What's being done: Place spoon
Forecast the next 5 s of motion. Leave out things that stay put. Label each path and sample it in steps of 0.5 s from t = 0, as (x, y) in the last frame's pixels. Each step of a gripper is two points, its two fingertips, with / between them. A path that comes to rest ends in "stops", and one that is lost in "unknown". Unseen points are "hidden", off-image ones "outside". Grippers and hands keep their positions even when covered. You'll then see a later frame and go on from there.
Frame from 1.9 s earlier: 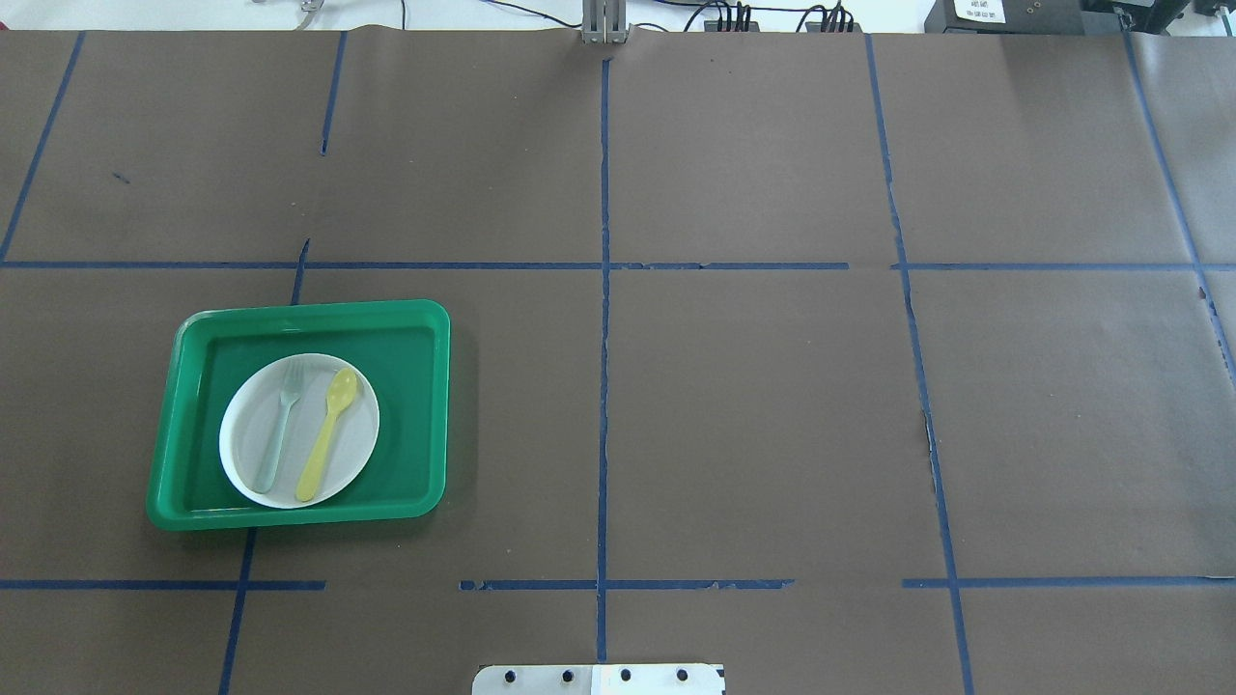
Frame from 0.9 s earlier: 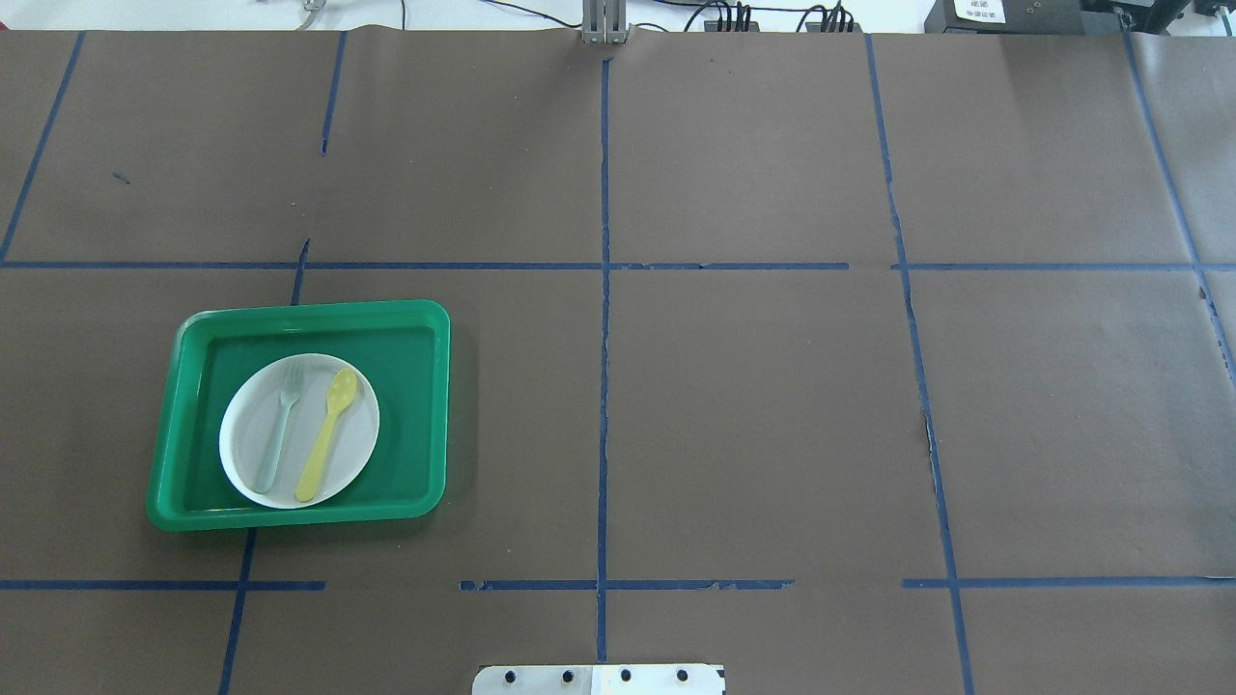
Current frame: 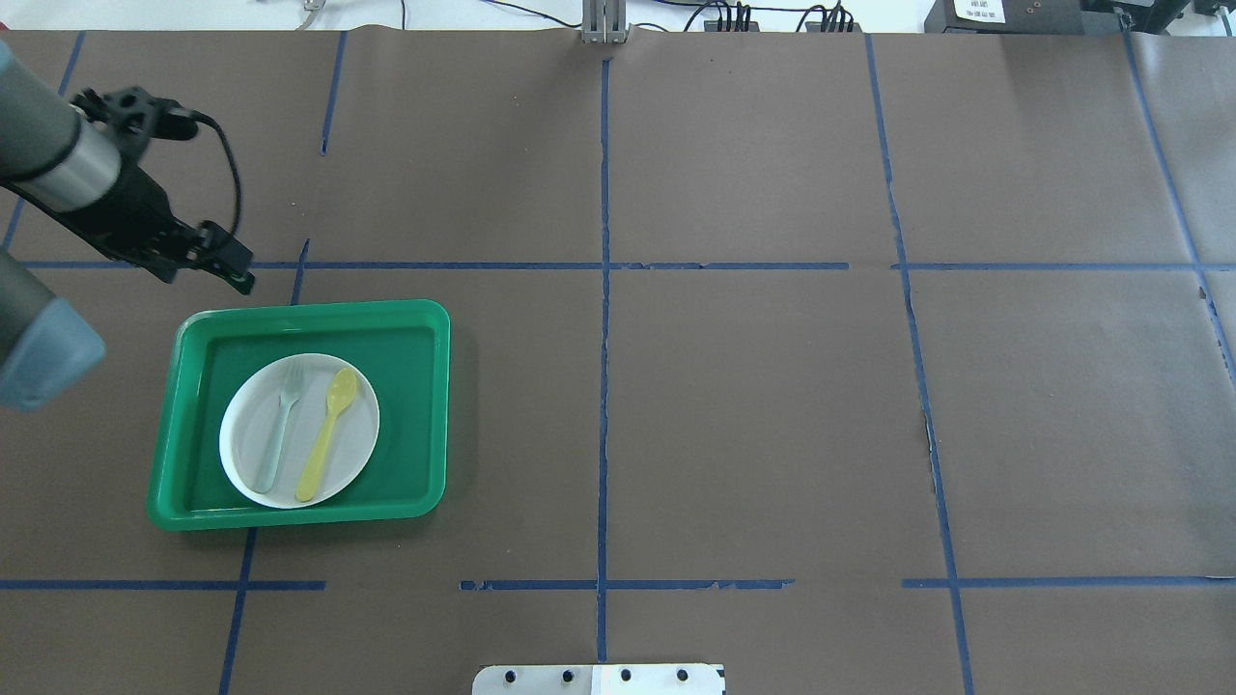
yellow plastic spoon: (328, 432) (328, 432) (328, 432) (328, 432) (328, 432) (328, 432) (339, 428) (362, 418) (384, 409) (396, 405) (402, 405)
robot's left gripper: (172, 274)/(244, 287) (269, 364)/(338, 380) (283, 400)/(347, 418) (290, 406)/(347, 422) (296, 416)/(349, 431) (309, 426)/(342, 435) (320, 434)/(331, 438) (329, 427)/(341, 429) (373, 410)/(386, 409) (393, 407)/(405, 406) (386, 407)/(416, 405)

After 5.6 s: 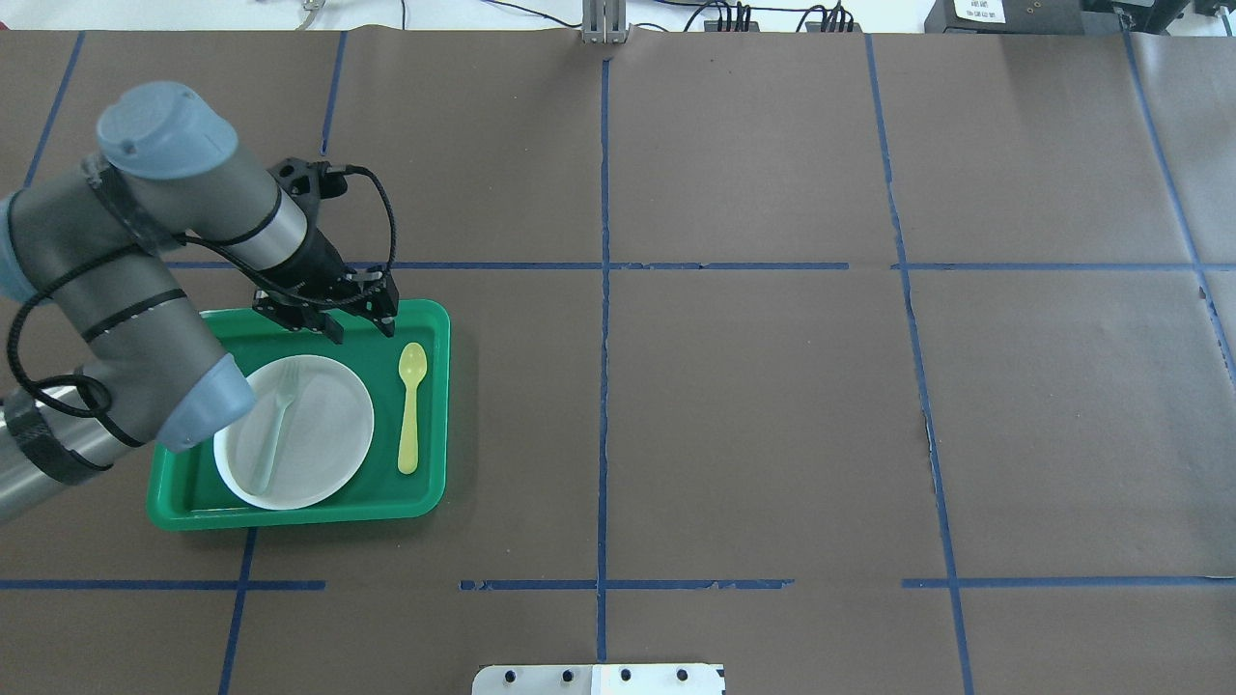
robot's left gripper: (342, 340)/(389, 334) (203, 250)/(252, 247) outside/(34, 212) outside outside outside outside outside outside outside outside

